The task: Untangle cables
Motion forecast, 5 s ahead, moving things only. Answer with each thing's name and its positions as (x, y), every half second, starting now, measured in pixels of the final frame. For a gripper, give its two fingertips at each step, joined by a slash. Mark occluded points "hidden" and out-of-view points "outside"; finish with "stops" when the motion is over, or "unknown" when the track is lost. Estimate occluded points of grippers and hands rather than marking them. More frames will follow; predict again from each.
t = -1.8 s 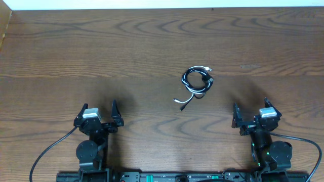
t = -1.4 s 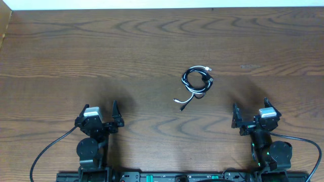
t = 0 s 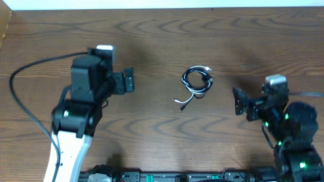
black cable: (197, 84) (197, 84) (197, 84) (198, 84) (197, 84) (196, 85) (196, 82) (194, 76) (198, 76) (205, 80) (212, 84)
white cable: (195, 83) (195, 83) (195, 83) (196, 83) (196, 83) (195, 83) (197, 79) (196, 72) (199, 71) (205, 76) (211, 81)
robot's left gripper: (107, 66)/(135, 69) (144, 58)/(168, 60) (169, 78)/(182, 72) (184, 84)/(192, 80) (186, 82)/(189, 81) (184, 81)/(185, 81) (188, 82)/(188, 81) (194, 58)/(195, 58) (188, 49)/(188, 49) (192, 47)/(192, 46) (173, 43)/(173, 42)
robot's right gripper: (234, 87)/(262, 81) (234, 64)/(260, 59) (240, 67)/(266, 68) (244, 71)/(268, 75) (244, 72)/(268, 76) (244, 72)/(268, 76) (244, 73)/(268, 77) (236, 64)/(242, 65) (193, 60)/(200, 61) (180, 58)/(188, 61) (219, 82)/(220, 82)

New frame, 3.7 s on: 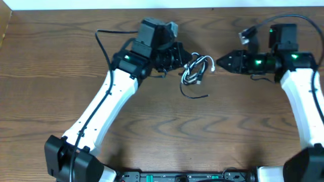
black cable: (193, 73) (200, 78) (208, 82) (215, 86) (215, 86) (217, 86) (209, 85) (210, 87) (211, 87) (211, 88) (211, 90)
white cable: (196, 69) (202, 73) (207, 78) (213, 82) (214, 83) (214, 83) (208, 82) (202, 83) (207, 85) (208, 86) (206, 90)
robot's left gripper: (193, 57)/(193, 57) (190, 47)/(190, 47) (188, 46)/(189, 46) (177, 61)/(180, 58) (199, 79)/(212, 77) (208, 77)/(215, 76) (196, 75)/(197, 74) (169, 73)/(172, 72) (190, 79)/(200, 78) (198, 85)/(207, 83) (195, 92)/(199, 91)
robot's right gripper: (217, 62)/(224, 63) (181, 60)/(189, 63) (198, 70)/(199, 71) (217, 88)/(217, 88) (216, 91)/(217, 91) (216, 91)/(217, 91) (215, 89)/(216, 89) stops

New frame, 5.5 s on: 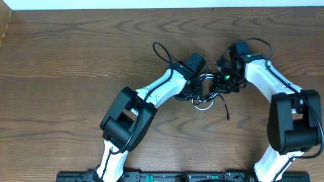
black cable: (208, 93) (217, 72) (219, 68) (218, 68) (215, 69) (211, 70) (204, 70) (201, 70) (206, 69) (201, 71) (189, 74)
white cable: (205, 92) (221, 65) (229, 65) (229, 65) (225, 66) (221, 67) (211, 68) (209, 67) (212, 65) (207, 68) (197, 73)
robot's left gripper: (195, 98)/(196, 98) (193, 98)/(194, 97) (176, 67)/(186, 66) (188, 75)/(200, 73) (209, 83)/(220, 74) (209, 79)/(209, 79) (174, 71)/(175, 71) (147, 57)/(161, 54) (193, 72)/(207, 71) (197, 73)/(205, 71) (191, 60)/(192, 59)
robot's right gripper: (211, 90)/(212, 90) (225, 69)/(226, 69) (234, 70)/(235, 71) (234, 71)/(234, 71) (229, 74)/(229, 75) (225, 74)/(226, 75) (218, 70)/(218, 70) (213, 71)/(213, 71) (216, 68)/(216, 68) (216, 70)/(216, 70) (219, 71)/(225, 73)

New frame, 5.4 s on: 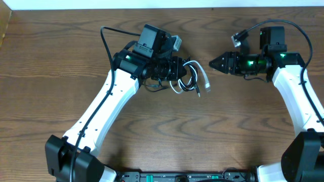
black cable: (179, 77) (175, 86) (170, 93) (170, 93) (169, 92) (170, 92) (172, 91) (166, 86) (160, 83) (167, 80) (170, 76)
white cable: (189, 77) (181, 85) (178, 91) (177, 92) (176, 90) (176, 91) (177, 90) (169, 85) (163, 81) (169, 75) (168, 70)
robot's left gripper: (186, 72)/(187, 72) (184, 84)/(185, 83) (183, 86)/(184, 85) (182, 90)/(183, 89) (179, 86)/(179, 86) (179, 86)/(180, 86) (179, 84)/(180, 83) (162, 76)/(162, 76) (164, 73)/(164, 73) (166, 71)/(167, 71) (162, 64)/(163, 64)
robot's right gripper: (210, 64)/(218, 66) (194, 72)/(198, 69) (182, 85)/(184, 81) (182, 81)/(186, 76) (187, 80)/(189, 74) (178, 80)/(179, 74) (176, 80)/(176, 80) (189, 81)/(189, 81) (197, 72)/(205, 65) (182, 80)/(195, 78) (232, 91)/(243, 94)

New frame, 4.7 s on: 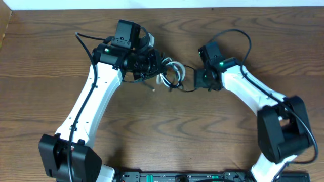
black cable: (170, 78) (170, 75) (171, 73) (173, 74) (177, 73) (189, 71) (191, 72) (188, 69) (177, 69) (181, 79) (194, 82)
white cable: (171, 73) (165, 68) (166, 67) (177, 71) (178, 69) (200, 70) (207, 69) (210, 67) (206, 67) (198, 76) (203, 80)
robot's left gripper: (167, 69)/(167, 68) (155, 62)/(156, 61) (164, 63)/(164, 63) (173, 68)/(174, 67) (173, 68)/(174, 68) (176, 70)/(176, 69) (174, 69)/(175, 69) (171, 68)/(172, 68) (153, 69)/(154, 68) (157, 71)/(158, 71) (174, 70)/(174, 70)
robot's right gripper: (199, 83)/(211, 84) (247, 92)/(258, 96) (208, 67)/(219, 64) (185, 70)/(198, 65) (192, 73)/(206, 71) (245, 79)/(263, 83) (247, 79)/(265, 85) (267, 75)/(283, 88) (251, 64)/(262, 71) (232, 62)/(239, 63) (211, 65)/(219, 64)

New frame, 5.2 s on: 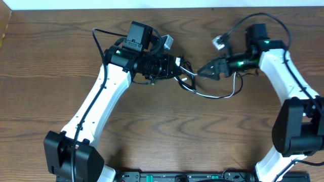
black cable: (199, 82) (201, 82) (202, 79) (198, 82) (201, 89) (202, 88) (202, 88) (204, 87) (204, 85) (202, 81) (198, 86)
white cable: (206, 81) (209, 81) (204, 77) (197, 76) (204, 84) (209, 80) (210, 80) (209, 79) (207, 79) (201, 80) (192, 84)
robot's left gripper: (181, 72)/(182, 72) (186, 74)/(186, 74) (182, 77)/(183, 77) (167, 81)/(168, 81) (153, 81)/(167, 78) (179, 65)/(193, 66) (194, 72)/(206, 74) (198, 79)/(206, 79) (201, 83)/(202, 82) (205, 65)/(206, 65) (199, 44)/(200, 44)
robot's right gripper: (198, 72)/(207, 67) (194, 75)/(198, 72) (215, 73)/(216, 73) (231, 75)/(231, 75) (210, 76)/(210, 76) (229, 67)/(238, 69) (245, 71)/(255, 75) (245, 71)/(256, 75) (244, 73)/(256, 77) (232, 65)/(243, 67) (220, 63)/(231, 65)

